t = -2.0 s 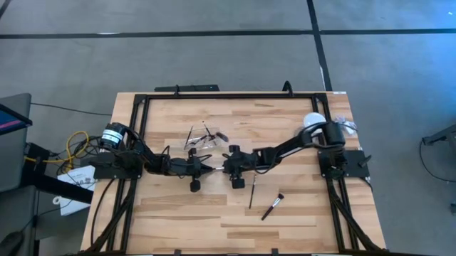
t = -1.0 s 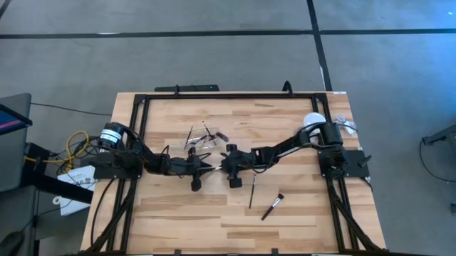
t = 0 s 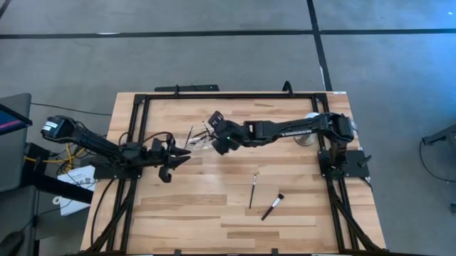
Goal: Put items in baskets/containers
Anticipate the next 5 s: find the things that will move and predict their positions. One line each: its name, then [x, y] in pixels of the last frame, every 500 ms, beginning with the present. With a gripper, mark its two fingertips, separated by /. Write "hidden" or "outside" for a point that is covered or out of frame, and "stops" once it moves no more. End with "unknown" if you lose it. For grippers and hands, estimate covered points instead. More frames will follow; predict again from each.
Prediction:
robot's right gripper: [214, 128]/[214, 128] [213, 127]/[213, 127] [213, 128]/[213, 128] [213, 130]/[213, 130] [212, 133]/[211, 133] [215, 128]/[215, 128] [213, 128]/[213, 128] [213, 128]/[212, 127] [211, 125]/[209, 124] [212, 122]/[210, 120] [233, 131]/[233, 128]

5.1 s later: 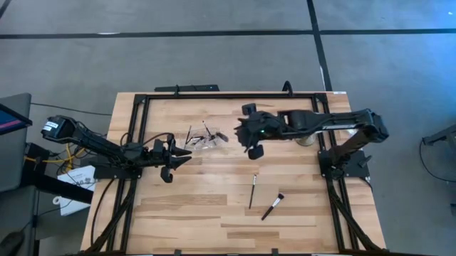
thin black makeup brush: [252, 191] [252, 191] [252, 191] [252, 191] [252, 191] [252, 191] [252, 191] [255, 191] [260, 185] [240, 162] [222, 132]
robot's right gripper: [235, 133]/[235, 129] [244, 149]/[244, 146] [251, 165]/[251, 162] [252, 170]/[253, 168] [255, 172]/[257, 170] [251, 178]/[255, 174] [255, 179]/[260, 175] [251, 177]/[255, 175] [246, 175]/[247, 175] [227, 153]/[227, 153] [213, 120]/[213, 120]

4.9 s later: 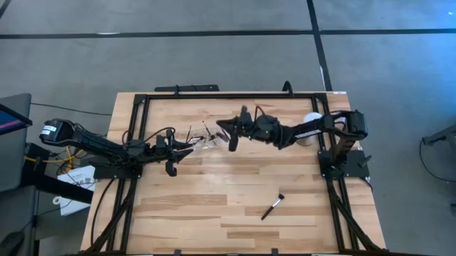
thin black makeup brush: [224, 132] [213, 133] [196, 133] [186, 137] stops
robot's left gripper: [193, 145]/[193, 150] [193, 148]/[193, 152] [189, 148]/[190, 149] [189, 151]/[189, 151] [189, 156]/[189, 156] stops
robot's right gripper: [217, 123]/[217, 123] [208, 120]/[208, 120] [189, 122]/[189, 122] [176, 128]/[176, 128] [173, 125]/[173, 125] [173, 131]/[173, 131] [173, 131]/[173, 131] [172, 135]/[173, 128] [175, 130]/[176, 123] [207, 111]/[209, 104] [250, 153]/[249, 148]

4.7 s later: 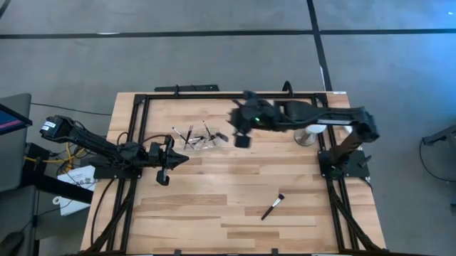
large black and silver makeup brush: [273, 207] [273, 207] [273, 207] [273, 207] [273, 207] [262, 197] [248, 185] [234, 172] [217, 161] [204, 154] [207, 151]
robot's left gripper: [189, 158]/[189, 158] [189, 159]/[189, 159] [189, 156]/[189, 156] [189, 155]/[189, 156] [189, 155]/[189, 156] [189, 155]/[189, 156] [189, 153]/[189, 153] [200, 154]/[200, 157] [205, 154]/[205, 157] stops
robot's right gripper: [227, 119]/[228, 113] [261, 169]/[260, 164] [266, 184]/[264, 178] [261, 200]/[257, 192] [275, 208]/[270, 199] [271, 205]/[268, 200] [258, 197]/[257, 195] [236, 174]/[235, 172] [219, 161]/[218, 160] [204, 155]/[203, 154] [208, 151]/[207, 150]

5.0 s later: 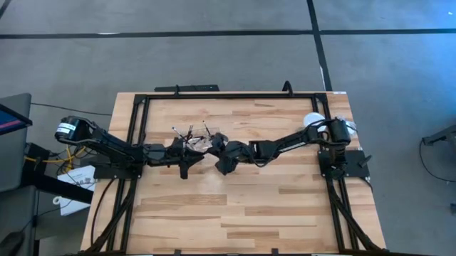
large black and silver makeup brush: [207, 151] [207, 151] [207, 150] [207, 150] [208, 147] [208, 145] [208, 144] [208, 143] [207, 142] [211, 131] [214, 127]
robot's left gripper: [204, 154]/[205, 157] [203, 154]/[204, 157] [203, 154]/[204, 157] [203, 154]/[204, 156] [203, 152]/[204, 153] [204, 149]/[204, 151] [202, 148]/[203, 150] [202, 147]/[202, 149] [202, 145]/[202, 148] stops
robot's right gripper: [208, 151]/[207, 150] [207, 151]/[206, 150] [207, 153]/[206, 152] [206, 154]/[205, 151] [219, 148]/[217, 144] [225, 147]/[224, 143] [207, 148]/[205, 143] [206, 150]/[203, 143] [204, 144]/[203, 142] [210, 128]/[210, 126] [211, 128]/[211, 126]

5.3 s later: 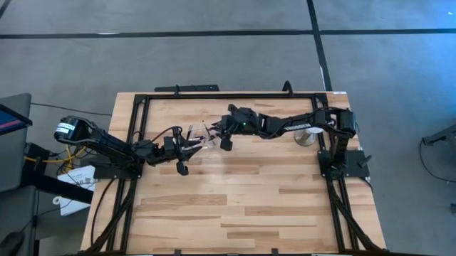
robot's left gripper: [201, 142]/[202, 146] [201, 142]/[202, 146] [201, 142]/[202, 146] [201, 142]/[202, 146] [201, 142]/[202, 146] [201, 142]/[202, 146] [201, 141]/[201, 145] [178, 126]/[179, 131] [171, 132]/[172, 136] [172, 134]/[173, 138] [176, 138]/[177, 142]
robot's right gripper: [211, 128]/[211, 126] [214, 133]/[215, 131] [207, 132]/[207, 130] [212, 129]/[212, 127] [210, 134]/[210, 130] [210, 131]/[211, 122] [236, 131]/[236, 123] [255, 144]/[255, 138] [271, 147]/[271, 143] [287, 149]/[287, 145] [291, 156]/[290, 151]

